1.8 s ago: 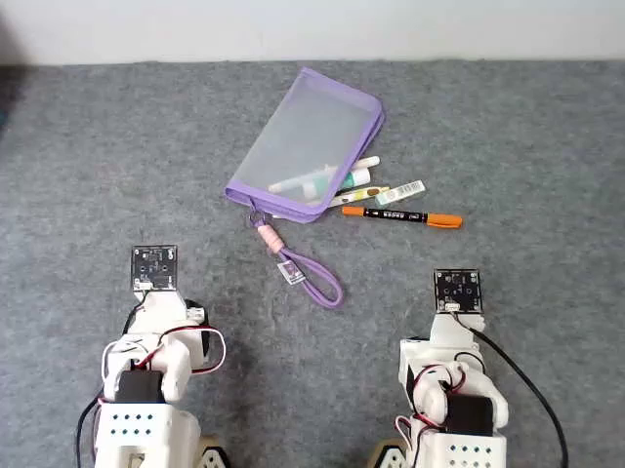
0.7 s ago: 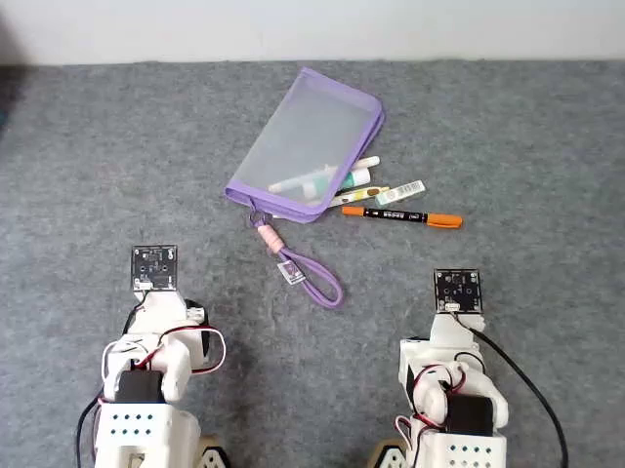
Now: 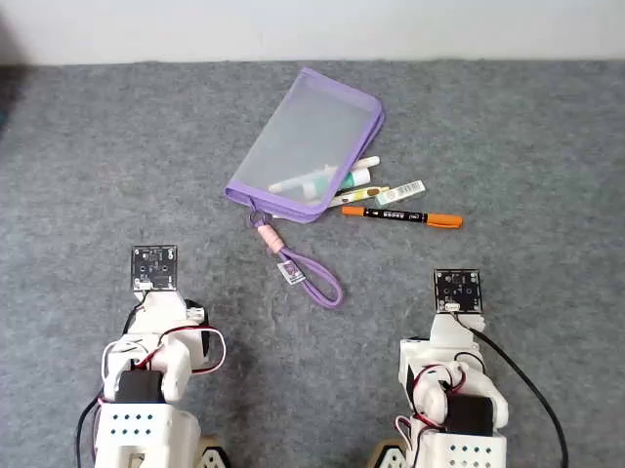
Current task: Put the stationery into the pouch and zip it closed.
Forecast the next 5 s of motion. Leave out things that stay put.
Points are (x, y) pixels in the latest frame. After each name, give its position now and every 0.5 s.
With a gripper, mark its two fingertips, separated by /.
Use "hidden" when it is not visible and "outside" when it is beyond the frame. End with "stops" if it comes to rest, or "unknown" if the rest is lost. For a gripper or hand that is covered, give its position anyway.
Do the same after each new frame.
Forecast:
purple mesh zipper pouch: (306, 145) (306, 145) (306, 145) (306, 145) (305, 143) (306, 135) (317, 147) (318, 151) (318, 147) (315, 153) (320, 172)
right gripper: (415, 339)/(424, 338) (430, 328)/(438, 327) (412, 269)/(422, 267) (329, 220)/(346, 213) (279, 213)/(300, 200) (258, 221)/(283, 204) (246, 221)/(272, 203) (248, 238)/(274, 219) (258, 239)/(282, 221) (266, 244)/(279, 235) (274, 251)/(284, 245)

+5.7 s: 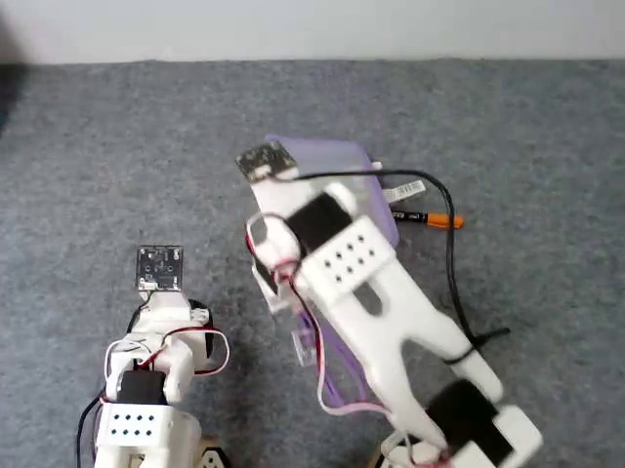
purple mesh zipper pouch: (329, 202) (313, 204) (297, 205) (291, 200) (291, 198) (292, 196) (292, 196) (279, 199) (285, 211) (237, 228) (212, 256)
left gripper: (182, 302)/(190, 301) (172, 284)/(181, 282) (162, 265)/(171, 263) (182, 257)/(213, 258) (200, 248)/(236, 250) (207, 241)/(241, 245) (214, 239)/(247, 245) (212, 238)/(226, 244) (222, 252)/(232, 255) (159, 265)/(169, 265) (140, 290)/(148, 288)
right gripper: (284, 261)/(295, 254) (279, 266)/(290, 259) (274, 271)/(286, 263) (259, 263)/(273, 253) (256, 259)/(272, 250) (258, 260)/(275, 250) (260, 263)/(276, 254) (248, 275)/(266, 264) (276, 280)/(295, 268) (325, 272)/(347, 261) (320, 266)/(343, 254)

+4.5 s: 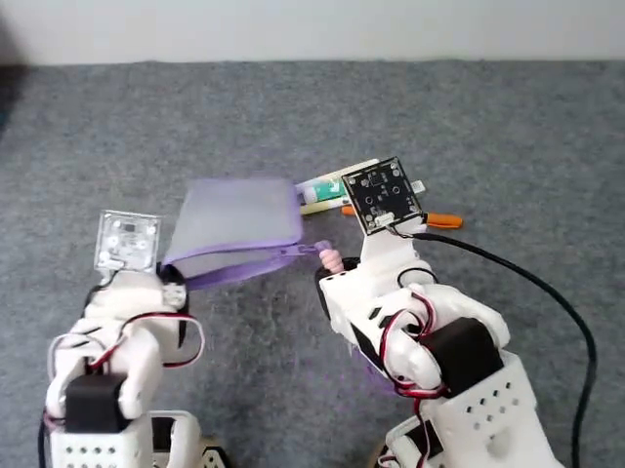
purple mesh zipper pouch: (237, 228) (212, 256) (213, 263) (213, 263) (213, 263) (213, 263) (213, 263) (213, 263) (213, 263) (209, 262) (204, 250)
orange and black marker: (402, 216) (402, 216) (402, 216) (402, 216) (402, 216) (402, 216) (399, 221) (391, 232) (372, 242) (321, 238) (255, 228)
left gripper: (159, 265)/(169, 265) (140, 290)/(148, 288) (139, 295)/(147, 294) (139, 295)/(147, 294) (139, 295)/(147, 294) (139, 295)/(147, 294) (139, 295)/(147, 294) (139, 295)/(147, 294) (139, 295)/(147, 294) (134, 290)/(144, 289) (131, 265)/(141, 263)
right gripper: (325, 272)/(347, 261) (320, 266)/(343, 254) (340, 273)/(388, 256) (372, 234)/(404, 219) (354, 220)/(381, 203) (355, 220)/(378, 202) (356, 219)/(374, 203) (357, 216)/(368, 206) (334, 199)/(342, 192) (283, 180)/(296, 171) (217, 163)/(236, 155)

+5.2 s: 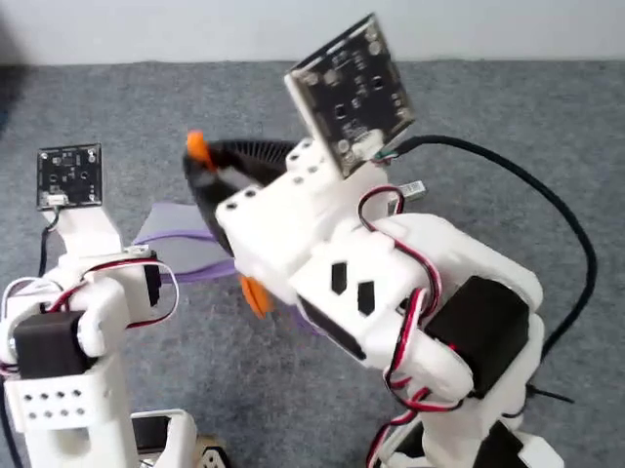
purple mesh zipper pouch: (202, 244) (211, 226) (219, 208) (217, 197) stops
orange and black marker: (229, 225) (210, 164) (192, 110) (188, 148) (203, 191) (209, 209) stops
eraser with barcode sleeve: (400, 193) (400, 193) (400, 193) (400, 193) (400, 193) (400, 193) (400, 193) (400, 193) (400, 193) hidden (380, 189)
left gripper: (130, 254)/(140, 252) (138, 236)/(148, 234) (145, 218)/(155, 216) (145, 198)/(155, 196) (147, 196)/(157, 195) stops
right gripper: (190, 156)/(211, 148) (176, 94)/(197, 85) (162, 39)/(184, 29) (161, 74)/(180, 66) (195, 89)/(215, 78) (263, 121)/(282, 108) (353, 165)/(371, 149) (392, 195)/(405, 174) (397, 203)/(403, 180) (394, 200)/(397, 181) (376, 195)/(382, 180)

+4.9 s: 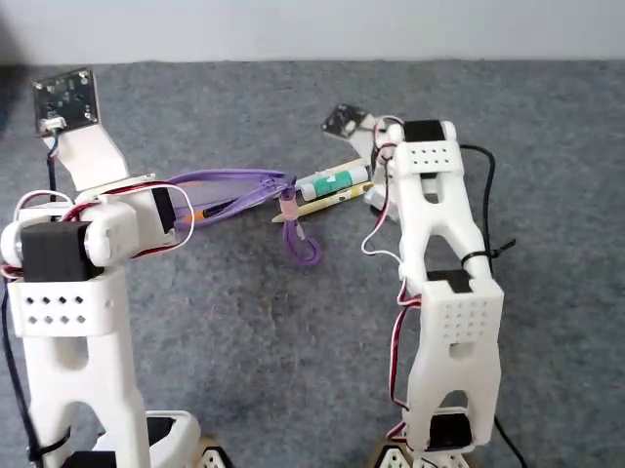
orange and black marker: (211, 211) (211, 211) (211, 211) (211, 211) (211, 211) (212, 211) (212, 211) (213, 212) hidden (219, 202) (221, 199)
eraser with barcode sleeve: (389, 190) (345, 183) (312, 175) (322, 180) (316, 185) (277, 187) (231, 188) (195, 191) (179, 197) hidden (183, 205)
right gripper: (386, 197)/(391, 181) (339, 189)/(350, 176) (303, 183)/(323, 175) (305, 191)/(337, 182) (297, 193)/(330, 185) (261, 194)/(294, 179) (219, 195)/(252, 171) (193, 194)/(218, 173) (195, 194)/(204, 191) (224, 192)/(233, 187) (306, 147)/(316, 139)

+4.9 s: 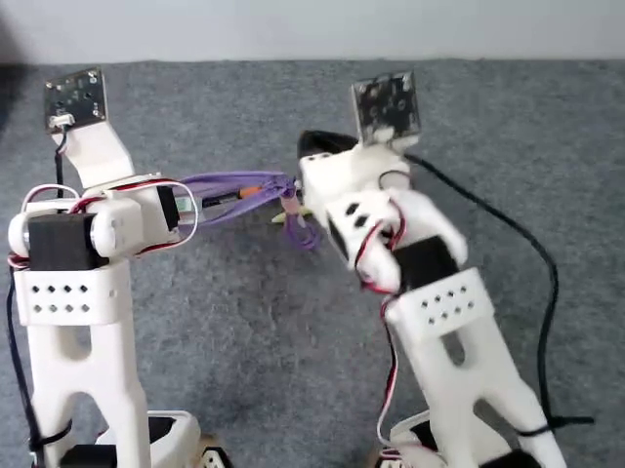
green and white glue stick: hidden (334, 182) hidden hidden hidden (325, 193) (324, 219) (324, 219) (324, 219) hidden hidden
yellow patterned pen: (328, 201) (328, 201) (327, 200) (326, 198) (325, 199) (324, 207) (321, 245) stops
right gripper: (302, 139)/(310, 134) (324, 178)/(342, 162) (329, 192)/(345, 172) (329, 201)/(341, 177) (330, 209)/(337, 182) (330, 209)/(335, 185) (343, 214)/(351, 189) (323, 212)/(334, 188) (321, 223)/(329, 201) (327, 217)/(334, 200) (343, 188)/(354, 173)

